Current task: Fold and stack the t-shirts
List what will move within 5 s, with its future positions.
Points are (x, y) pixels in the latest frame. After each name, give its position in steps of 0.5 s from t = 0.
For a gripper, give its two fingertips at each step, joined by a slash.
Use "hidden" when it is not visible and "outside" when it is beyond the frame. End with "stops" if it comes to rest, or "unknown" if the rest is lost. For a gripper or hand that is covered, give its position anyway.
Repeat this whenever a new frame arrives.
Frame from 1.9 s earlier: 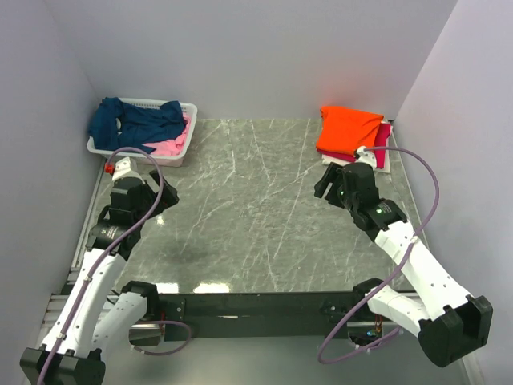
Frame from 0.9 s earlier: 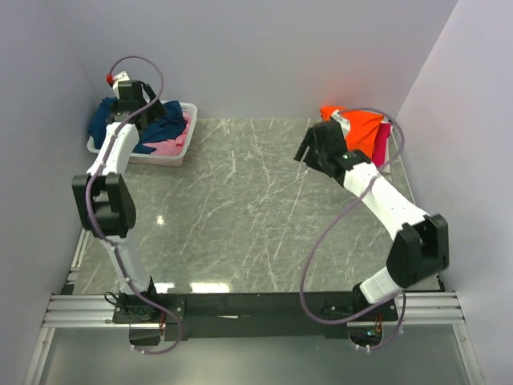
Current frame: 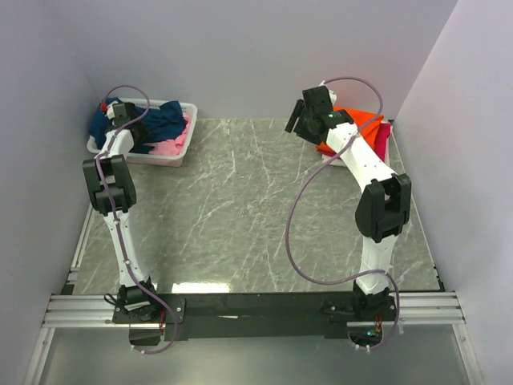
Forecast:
dark blue t-shirt: (135, 124) (136, 124) (138, 122) (139, 122) (149, 83) (193, 136) (235, 181) (266, 210) (262, 220) (260, 225) (260, 225)
robot's left gripper: (133, 147)/(145, 137) (137, 133)/(138, 132) (132, 116)/(133, 115) (135, 113)/(136, 112) (140, 52)/(141, 51) (193, 73)/(194, 73) (240, 153)/(241, 152) (237, 178)/(254, 176) (218, 221)/(238, 218) (211, 242)/(230, 237) (217, 235)/(234, 229)
robot's right gripper: (289, 131)/(307, 139) (290, 130)/(307, 138) (288, 130)/(305, 137) (292, 131)/(309, 138) (299, 146)/(316, 153) (321, 163)/(339, 170) (332, 185)/(350, 193) (327, 188)/(344, 197) (304, 223)/(320, 228) (298, 250)/(313, 254) (295, 252)/(305, 255)

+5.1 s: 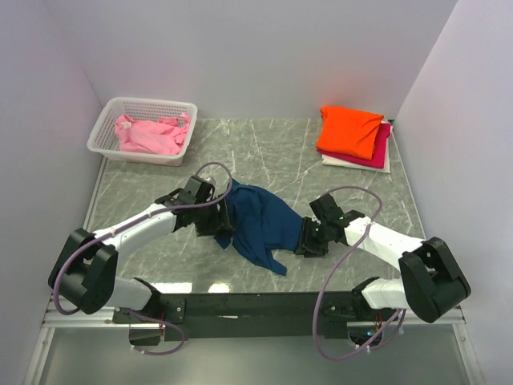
dark blue t-shirt: (260, 225) (260, 225) (260, 225) (261, 223) (258, 200) (251, 179) (255, 184) (251, 196) (248, 202) stops
robot's left gripper: (218, 233)/(235, 228) (221, 227)/(235, 222) (228, 223)/(236, 221) (229, 222)/(229, 222) (194, 139)/(194, 139) (142, 143)/(142, 143) (145, 151)/(145, 151) (178, 200)/(178, 200) (183, 213)/(183, 213) (184, 207)/(184, 207) (176, 205)/(176, 205)
robot's right gripper: (295, 252)/(303, 255) (297, 247)/(297, 247) (304, 236)/(304, 236) (308, 232)/(308, 232) (326, 155)/(326, 155) (361, 152)/(361, 152) (382, 129)/(382, 129) (315, 135)/(323, 137) (260, 219)/(271, 218) (250, 237)/(261, 236) (250, 238)/(252, 238)

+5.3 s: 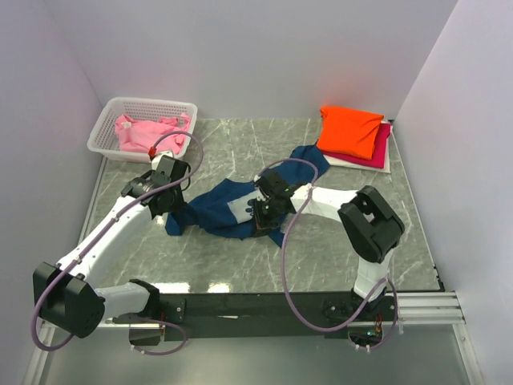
dark blue t-shirt: (248, 201) (258, 204) (258, 207) (256, 209) (256, 209) (255, 209) (260, 202) (269, 199) (273, 198) (273, 198) (273, 193)
robot's left gripper: (174, 204)/(174, 204) (188, 200)/(188, 200) (198, 227)/(221, 224) (169, 236)/(190, 225) (172, 224)/(187, 218) (182, 215)/(182, 215) (176, 198)/(176, 198) (196, 178)/(204, 175) (175, 200)/(185, 195) (182, 206)/(188, 203) (189, 206)/(189, 206)
robot's right gripper: (253, 234)/(253, 234) (300, 215)/(300, 215) (330, 243)/(330, 243) (327, 238)/(327, 238) (327, 235)/(327, 235) (331, 219)/(331, 219) (355, 196)/(355, 196) (351, 195)/(351, 195) (345, 198)/(345, 198) stops

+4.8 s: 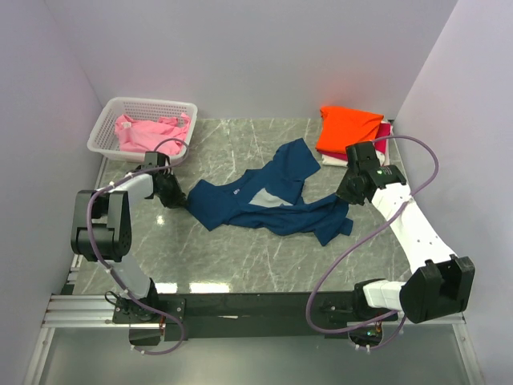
dark blue t-shirt: (273, 198) (276, 177) (280, 152) (276, 144) (269, 161) (263, 174) (267, 112) (261, 147) (262, 184) (268, 203) (269, 217)
robot's left gripper: (186, 206)/(188, 204) (182, 192)/(182, 192) (158, 101)/(158, 101) (110, 59)/(110, 59) (106, 45)/(106, 45) (170, 68)/(170, 68) (137, 37)/(137, 37) (60, 54)/(60, 54) (107, 21)/(107, 21) (215, 124)/(232, 115) (222, 128)/(241, 121)
robot's right gripper: (342, 198)/(342, 198) (343, 186)/(343, 186) (356, 123)/(356, 123) (405, 99)/(405, 99) (425, 99)/(425, 99) (371, 108)/(371, 108) (391, 75)/(391, 75) (457, 104)/(457, 104) (445, 110)/(445, 110) (359, 142)/(372, 148) (349, 146)/(368, 155)

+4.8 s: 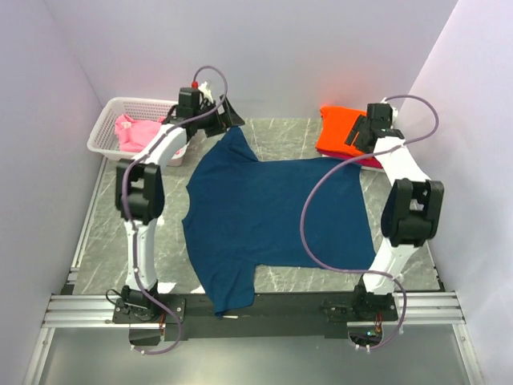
dark blue t-shirt: (269, 217) (269, 217) (269, 217) (267, 213) (264, 204) (263, 202) (263, 202) (263, 202) (261, 197) (260, 192) (260, 188)
robot's left gripper: (227, 131)/(243, 123) (210, 173)/(231, 163) (206, 204)/(226, 193) (204, 196)/(224, 185) (198, 176)/(220, 168) (202, 175)/(224, 169) (199, 182)/(222, 174) (197, 201)/(220, 191) (194, 181)/(216, 173) (199, 176)/(222, 171) (182, 209)/(207, 200)
robot's right gripper: (352, 144)/(370, 153) (329, 175)/(346, 184) (310, 205)/(326, 213) (307, 201)/(324, 210) (306, 189)/(322, 198) (305, 184)/(322, 192) (299, 197)/(316, 203) (298, 208)/(315, 214) (295, 202)/(312, 208) (292, 192)/(310, 198) (300, 201)/(318, 207)

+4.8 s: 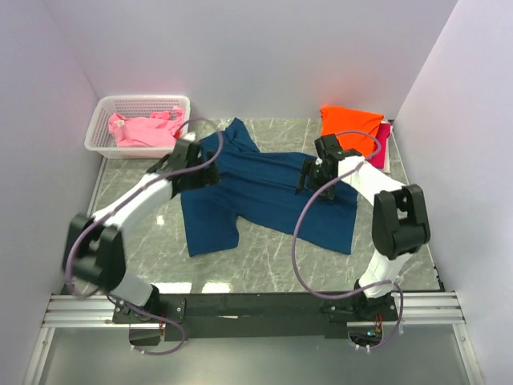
robot's left gripper: (192, 185)/(217, 179) (181, 241)/(200, 230) (183, 253)/(195, 245) (185, 254)/(195, 248) (193, 248)/(193, 248) (193, 249)/(193, 249) (194, 249)/(194, 249) (191, 247)/(191, 247) (191, 246)/(191, 246) (188, 240)/(188, 240) (179, 244)/(179, 244)
robot's right gripper: (296, 194)/(314, 200) (304, 210)/(322, 215) (307, 216)/(325, 221) (307, 218)/(326, 223) (310, 218)/(328, 224) (341, 227)/(359, 239) (349, 241)/(361, 250) (349, 250)/(357, 256) (344, 252)/(350, 257) (345, 256)/(345, 256) (340, 266)/(340, 266)

